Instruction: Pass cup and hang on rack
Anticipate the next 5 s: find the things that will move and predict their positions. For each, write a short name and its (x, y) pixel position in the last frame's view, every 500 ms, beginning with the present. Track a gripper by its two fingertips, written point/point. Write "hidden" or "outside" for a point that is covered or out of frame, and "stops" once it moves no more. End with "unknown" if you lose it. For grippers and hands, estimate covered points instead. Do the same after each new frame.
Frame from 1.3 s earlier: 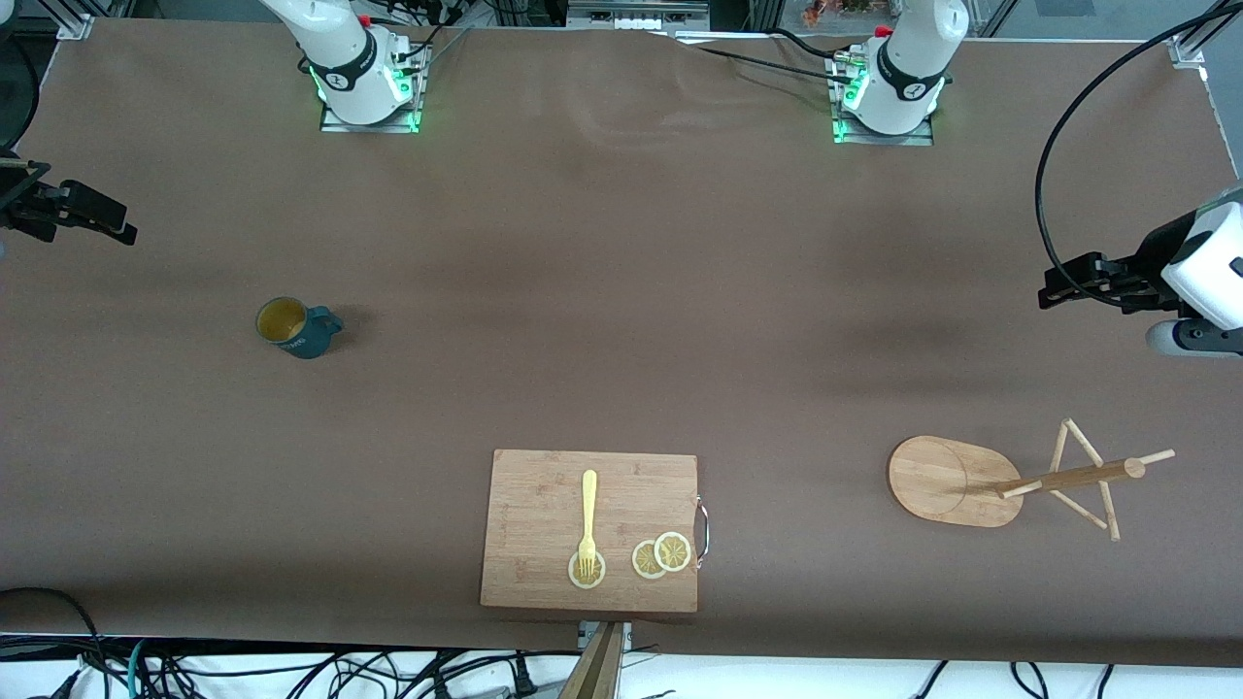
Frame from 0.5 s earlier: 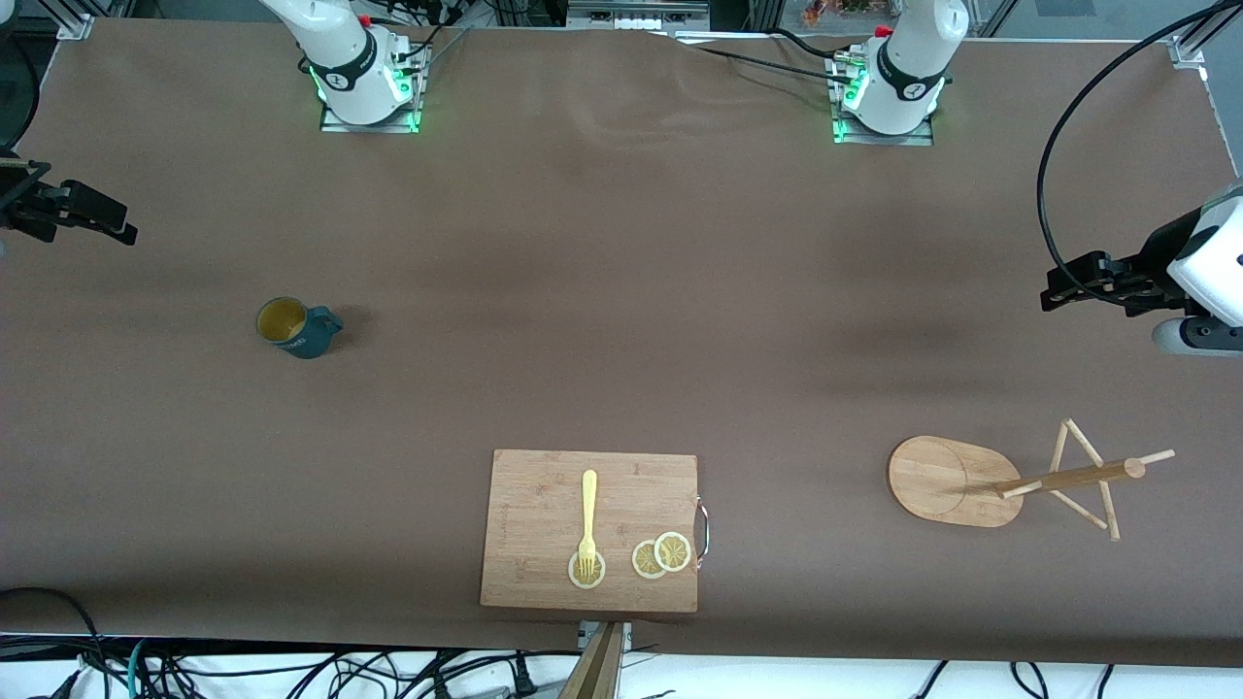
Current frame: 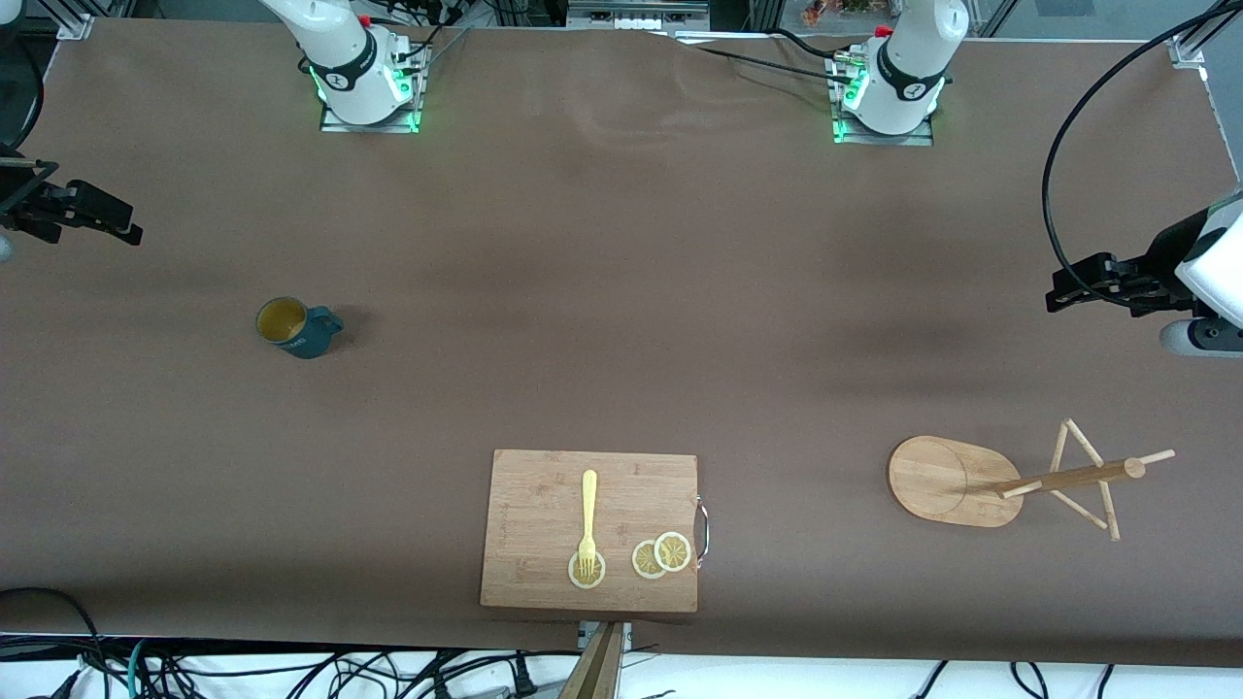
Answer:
teal cup with yellow interior: (297, 328) (297, 328) (297, 328) (297, 328) (297, 328) (297, 328) (299, 329) (300, 330) (333, 329) (392, 326) (556, 324)
robot's left gripper: (1051, 303)/(1127, 307) (1050, 304)/(1126, 308) (1045, 305)/(1121, 309) (1044, 305)/(1120, 310) (1046, 305)/(1121, 309) (1034, 304)/(1110, 309) (1034, 304)/(1110, 309) (1033, 304)/(1109, 309) stops
robot's right gripper: (60, 235)/(135, 237) (80, 245)/(153, 246) (119, 266)/(188, 265) (162, 299)/(224, 298) (204, 315)/(260, 315) (222, 311)/(272, 311) (251, 322)/(268, 322) (262, 325)/(264, 325) (275, 331)/(277, 331) (353, 323)/(355, 323) (525, 315)/(527, 316)

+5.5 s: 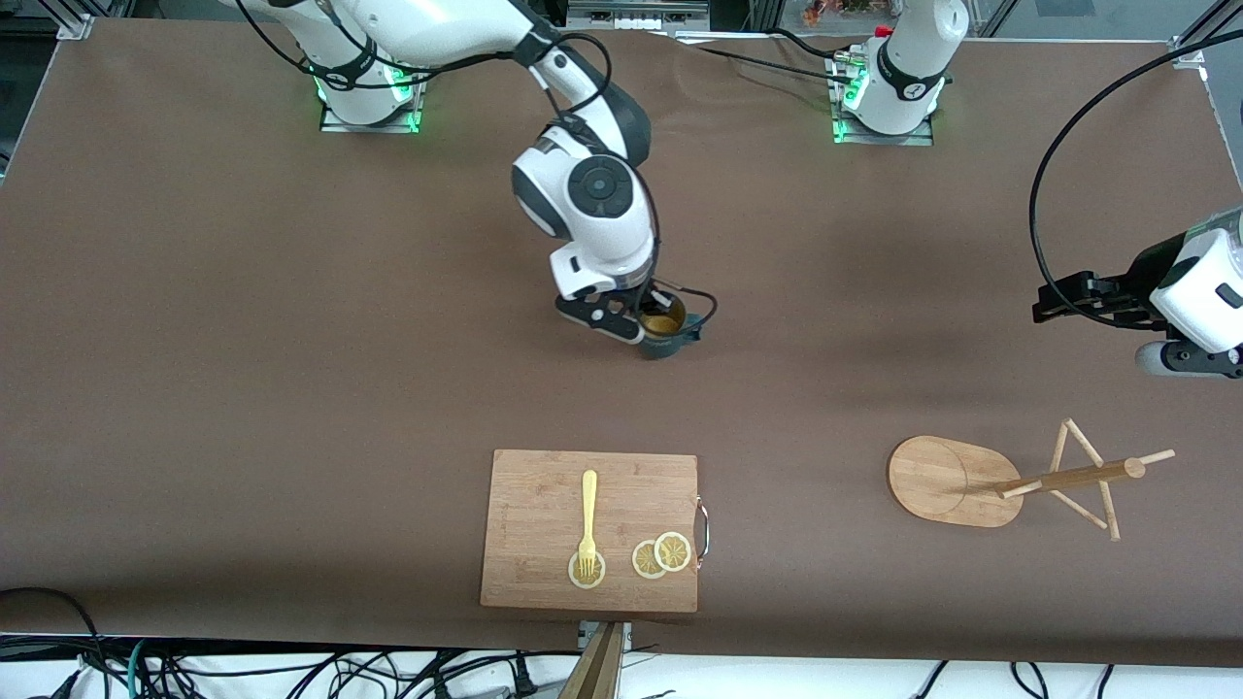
robot's left gripper: (1036, 314)/(1110, 317) (1010, 319)/(1083, 324) (984, 306)/(1052, 331) (931, 281)/(978, 332) (883, 275)/(905, 335) (839, 292)/(846, 350) (803, 301)/(804, 356) (772, 306)/(770, 357) (746, 296)/(741, 344) (730, 292)/(723, 340) (712, 292)/(707, 340)
robot's right gripper: (634, 313)/(636, 314) (656, 306)/(658, 306) (646, 298)/(674, 308) (572, 279)/(627, 300) (403, 291)/(469, 305) (213, 299)/(289, 298) (134, 276)/(207, 268) (134, 267)/(204, 257) (112, 240)/(183, 232) (41, 232)/(117, 231) (52, 229)/(128, 226)

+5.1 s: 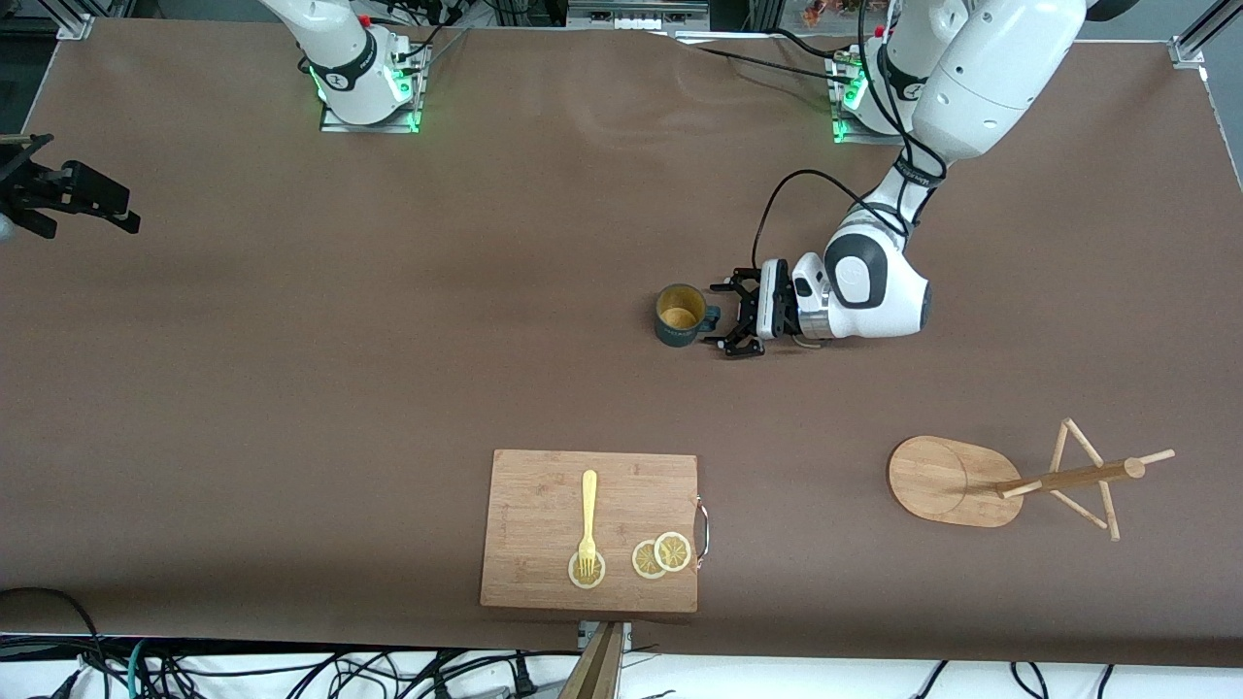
teal cup with yellow interior: (682, 315) (680, 315) (679, 316) (691, 323) (731, 344) (847, 355) (937, 351) (998, 365) (1025, 379) (1046, 391) (1054, 406)
robot's left gripper: (709, 291)/(705, 339) (703, 288)/(698, 334) (696, 305)/(695, 319) (702, 314)/(701, 324) (741, 318)/(741, 330) (862, 315)/(860, 326) (945, 305)/(940, 314) (1009, 319)/(999, 326) (1038, 331)/(1027, 338) (1048, 346)/(1035, 352) (1062, 359)/(1049, 364)

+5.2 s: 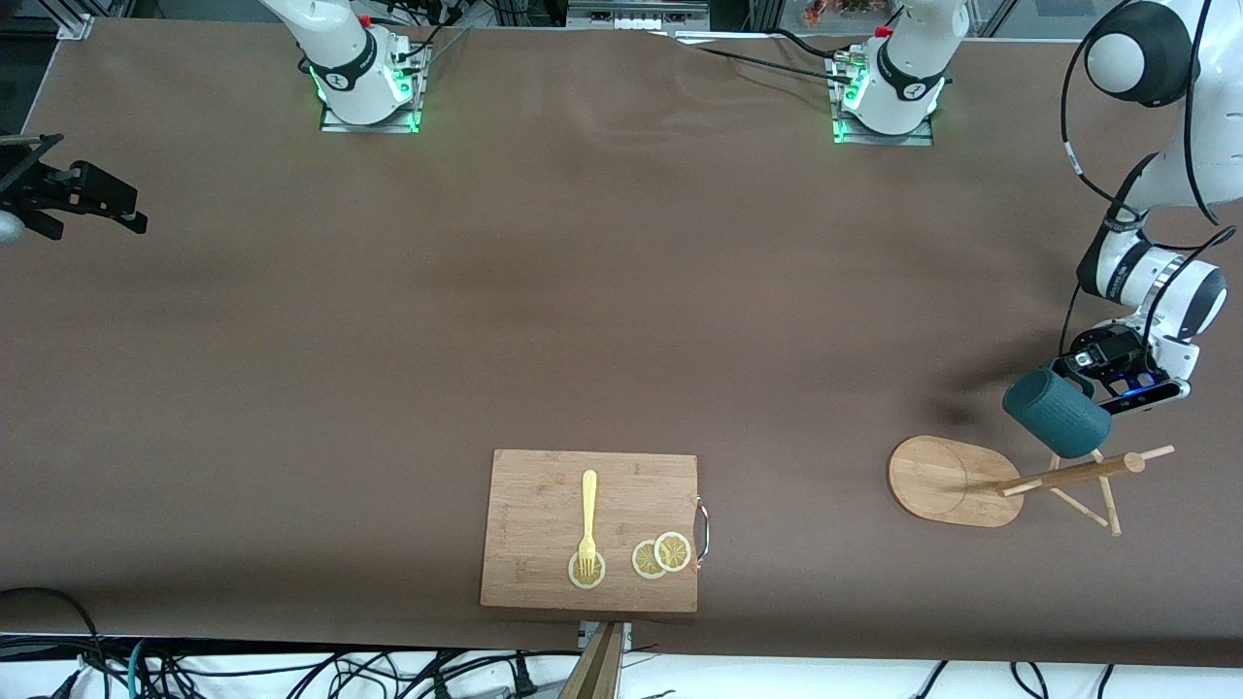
robot's left gripper: (1063, 366)/(1050, 371) (1069, 380)/(1055, 385) (1090, 370)/(1040, 387) (1088, 345)/(1024, 365) (1081, 300)/(1020, 317) (1100, 251)/(1058, 276) (1068, 254)/(1092, 289) (1089, 316)/(1164, 354) (1079, 293)/(1159, 300) (1058, 268)/(1136, 275) (1042, 264)/(1118, 271)

